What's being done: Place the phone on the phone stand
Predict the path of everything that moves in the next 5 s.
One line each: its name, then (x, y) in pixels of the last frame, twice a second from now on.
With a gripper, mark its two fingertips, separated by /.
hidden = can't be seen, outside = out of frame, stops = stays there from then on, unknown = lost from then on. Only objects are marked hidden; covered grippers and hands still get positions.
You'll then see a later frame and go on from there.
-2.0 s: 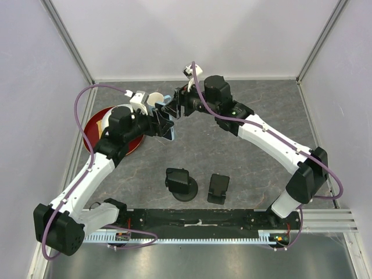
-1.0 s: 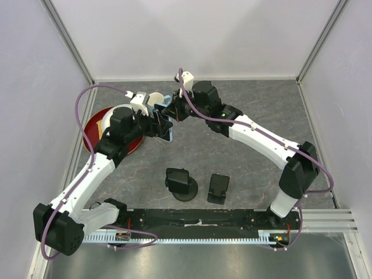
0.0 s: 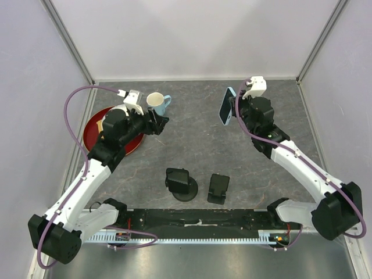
phone in light blue case: (227, 106) (233, 123) (224, 151) (225, 172) (221, 175) (220, 177) stops
robot's left gripper: (154, 115)/(168, 118) (154, 115)/(168, 118) (153, 113)/(168, 118) (153, 115)/(168, 120) (156, 116)/(170, 122) (165, 119)/(175, 128) (169, 122)/(179, 133) (171, 123)/(180, 135) stops
robot's right gripper: (233, 98)/(234, 98) (236, 111)/(237, 110) (228, 144)/(228, 143) (229, 162)/(229, 162) (224, 167)/(224, 167) (224, 169)/(225, 168) (224, 170)/(224, 170) (223, 170)/(223, 170) (223, 170)/(223, 170) (224, 168)/(228, 164) (223, 163)/(235, 156)

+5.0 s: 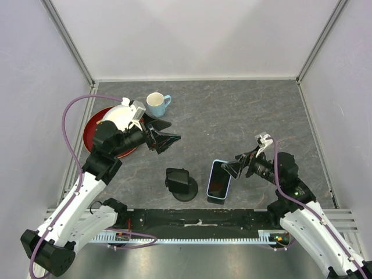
phone in light blue case: (220, 180) (220, 180) (220, 180) (220, 180) (219, 184) (217, 204) stops
robot's right gripper: (222, 164)/(234, 157) (230, 136)/(248, 139) (209, 160)/(231, 159) (209, 157)/(231, 164) (213, 160)/(235, 166) (215, 167)/(237, 170) (218, 167)/(240, 169) (211, 189)/(232, 190) (208, 191)/(229, 194) (208, 192)/(227, 196) (208, 193)/(226, 196)

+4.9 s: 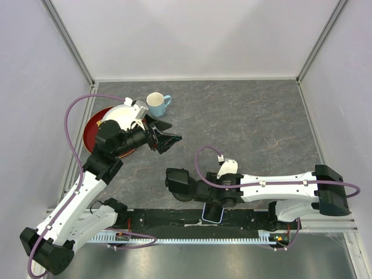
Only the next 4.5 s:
phone in light blue case: (215, 204) (214, 196) hidden hidden hidden hidden hidden (220, 178) stops
robot's left gripper: (172, 125)/(181, 136) (172, 125)/(181, 136) (172, 125)/(181, 136) (172, 125)/(181, 136) (172, 125)/(181, 136) (173, 126)/(182, 137) (173, 126)/(182, 137) (173, 126)/(182, 137) (173, 127)/(182, 138) (165, 122)/(176, 133)
robot's right gripper: (208, 193)/(226, 197) (207, 187)/(226, 190) (208, 175)/(227, 177) (212, 168)/(231, 170) (214, 170)/(233, 172) (216, 172)/(234, 174) (215, 172)/(233, 174) (215, 172)/(233, 174) (209, 170)/(231, 172) (223, 154)/(246, 154)

